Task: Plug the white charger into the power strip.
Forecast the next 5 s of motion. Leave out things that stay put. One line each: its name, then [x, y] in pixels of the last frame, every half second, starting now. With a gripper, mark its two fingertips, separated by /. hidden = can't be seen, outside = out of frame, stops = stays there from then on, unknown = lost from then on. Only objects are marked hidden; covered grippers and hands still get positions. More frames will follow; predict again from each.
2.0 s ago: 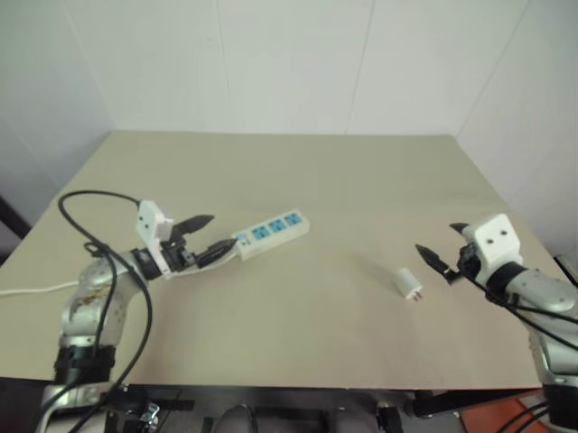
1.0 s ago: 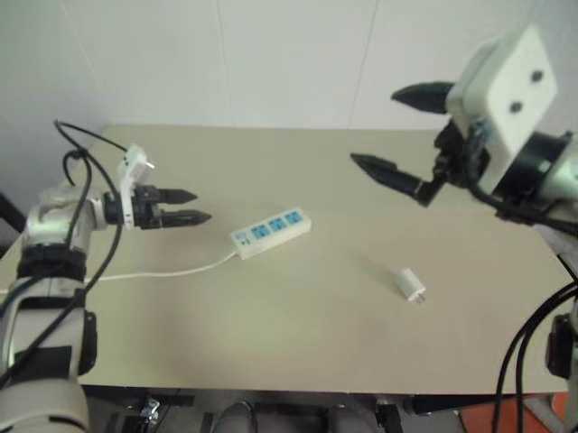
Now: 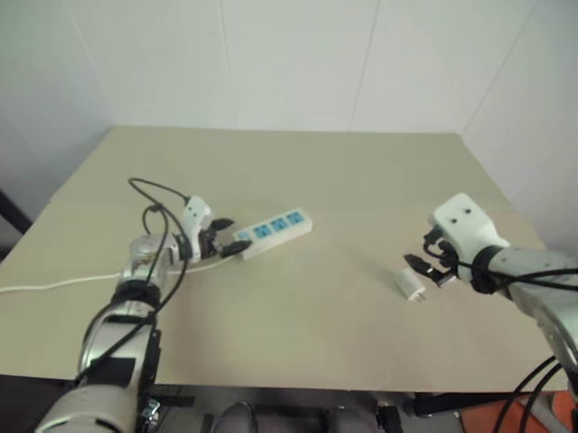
white power strip with blue sockets: [271, 235] [275, 241] [280, 249] [284, 259] [284, 261] [284, 262] [282, 262] [281, 262] [282, 263] [289, 271] [291, 272]
left gripper: [235, 222]/[252, 242] [243, 233]/[260, 254] [248, 243]/[264, 267] [253, 251]/[268, 278] [254, 244]/[268, 272] [256, 248]/[266, 278] [254, 251]/[266, 280] [253, 253]/[264, 279] [254, 254]/[263, 279] [261, 259]/[268, 285] [262, 261]/[268, 288]
right gripper: [435, 234]/[404, 256] [434, 235]/[402, 257] [433, 239]/[401, 260] [433, 241]/[401, 263] [433, 242]/[401, 263] [440, 242]/[410, 263] [443, 242]/[413, 264] [443, 243]/[414, 265] [439, 240]/[410, 263] [427, 243]/[397, 265] [417, 252]/[385, 273]

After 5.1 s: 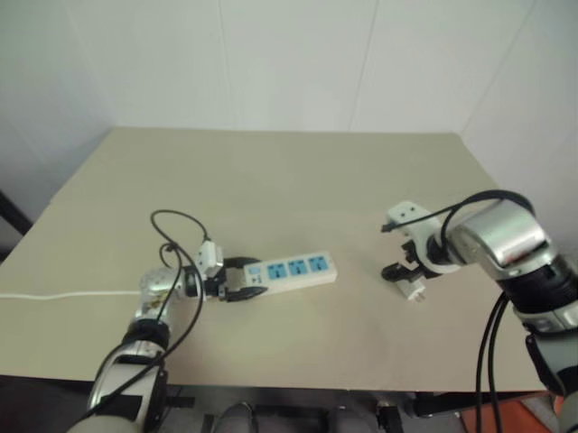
white power strip with blue sockets: [291, 272] [290, 273] [288, 273] [290, 283] [297, 294] [302, 296] stops
white charger: [409, 284] [409, 281] [408, 275] [342, 231] [306, 233] [287, 259] [277, 269] [282, 270] [285, 271] [288, 271] [282, 274]
left gripper: [262, 261]/[268, 289] [261, 261]/[268, 289] [259, 262]/[267, 289] [261, 268]/[265, 297] [268, 276]/[271, 307] [273, 277]/[276, 307] stops
right gripper: [415, 254]/[382, 274] [414, 258]/[385, 274] [412, 262]/[390, 273] [349, 219]/[337, 232] [309, 221]/[299, 233] [288, 247]/[280, 260] [278, 256]/[270, 270] [283, 257]/[276, 271] [286, 258]/[279, 272] [289, 257]/[282, 272] [283, 261]/[277, 275]

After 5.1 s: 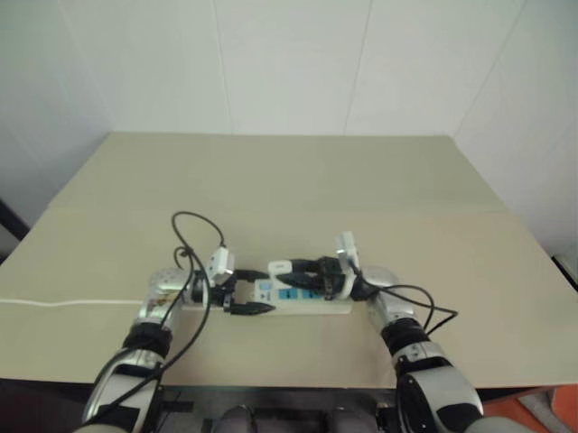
left gripper: [274, 277]/[275, 308] [274, 277]/[276, 308] [275, 278]/[277, 308] [275, 278]/[277, 308] [275, 279]/[277, 309] [272, 280]/[275, 309] [271, 280]/[274, 309] [273, 280]/[276, 310] [266, 278]/[266, 313] [238, 274]/[237, 314] [210, 274]/[211, 314]
right gripper: [282, 262]/[275, 276] [284, 262]/[278, 276] [286, 262]/[279, 276] [288, 263]/[282, 278] [290, 265]/[284, 281] [287, 267]/[281, 283] [285, 267]/[280, 283] [286, 263]/[283, 288] [297, 261]/[295, 294] [341, 261]/[340, 296] [403, 262]/[403, 300]

